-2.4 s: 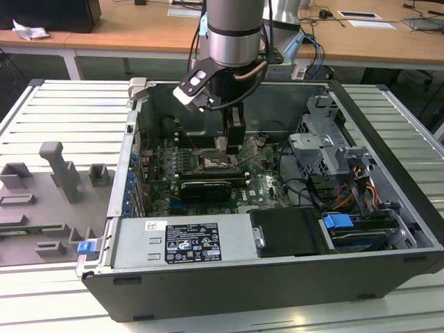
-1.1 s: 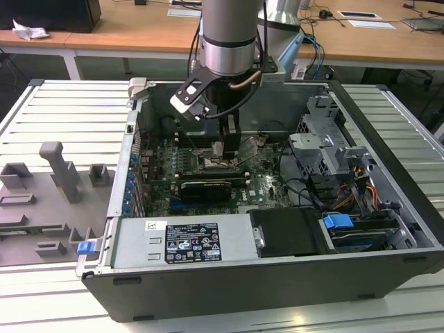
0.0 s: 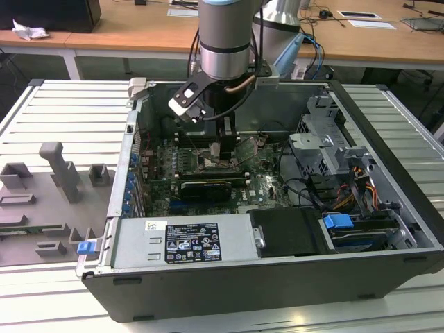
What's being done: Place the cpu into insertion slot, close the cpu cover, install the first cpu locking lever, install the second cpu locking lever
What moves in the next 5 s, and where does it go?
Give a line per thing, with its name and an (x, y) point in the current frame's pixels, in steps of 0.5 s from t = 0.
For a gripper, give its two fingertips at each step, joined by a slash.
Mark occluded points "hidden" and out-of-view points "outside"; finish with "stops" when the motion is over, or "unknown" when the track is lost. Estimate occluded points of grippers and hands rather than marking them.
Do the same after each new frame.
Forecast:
silver CPU chip: (221, 151) (221, 151) (221, 152) (220, 152) (219, 153) (219, 154) (218, 155) (217, 156) stops
gripper: (225, 161)/(223, 146) (225, 161)/(223, 146) (225, 162)/(223, 147) (224, 163)/(222, 148) (223, 164)/(221, 149) (222, 164)/(220, 149) (221, 165)/(219, 150) (220, 165)/(218, 151) stops

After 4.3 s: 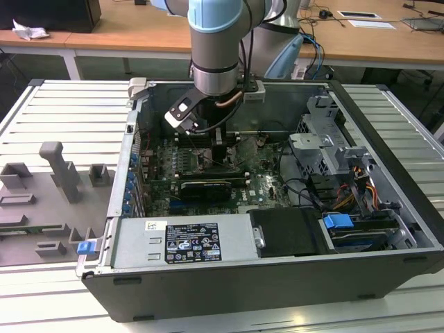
gripper: (218, 167)/(216, 153) (218, 168)/(216, 154) (218, 169)/(216, 155) (218, 169)/(216, 155) (219, 171)/(216, 152) (219, 168)/(216, 151) (218, 162)/(217, 155) (218, 157)/(218, 157) stops

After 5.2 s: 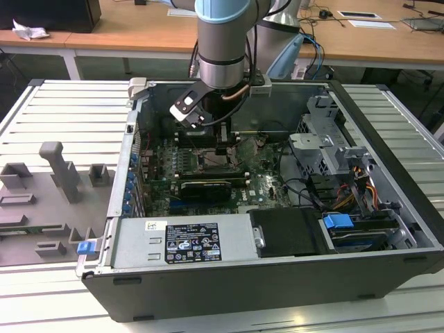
gripper: (221, 156)/(221, 156) (221, 156)/(221, 156) (221, 155)/(221, 155) (222, 154)/(221, 154) (222, 152)/(222, 152) (222, 151)/(222, 151) (222, 150)/(222, 150) (222, 149)/(222, 149) (223, 148)/(223, 148) stops

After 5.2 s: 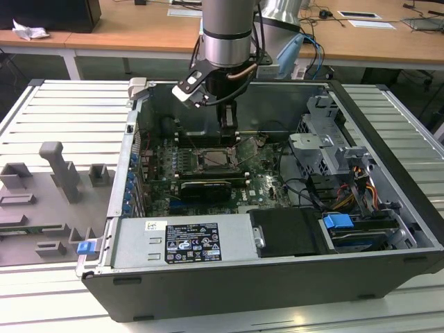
gripper: (225, 146)/(225, 146) (226, 144)/(226, 144) (226, 143)/(226, 142) (227, 142)/(227, 142) (229, 142)/(228, 142) (231, 142)/(231, 141) (235, 142)/(235, 141) (238, 142)/(238, 141) (243, 142)/(243, 141) (247, 142)/(247, 141) (250, 142)/(250, 141)

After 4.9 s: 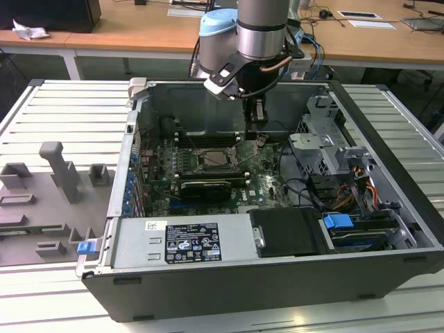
gripper: (250, 142)/(250, 141) (253, 142)/(252, 141) (256, 142)/(256, 141) (258, 142)/(258, 142) (260, 142)/(260, 142) (262, 143)/(262, 143) (263, 145)/(263, 144) (262, 146)/(262, 146) stops

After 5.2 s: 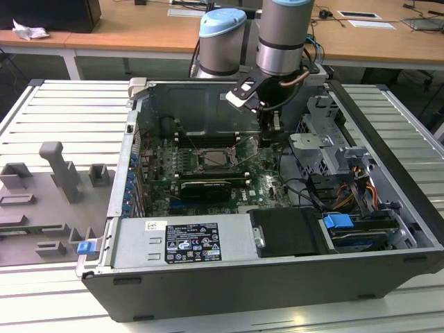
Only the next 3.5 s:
gripper: (264, 149)/(264, 149) (260, 148)/(260, 148) (258, 148)/(258, 148) (257, 148)/(257, 148) (254, 148)/(254, 148) (253, 148)/(253, 148) stops

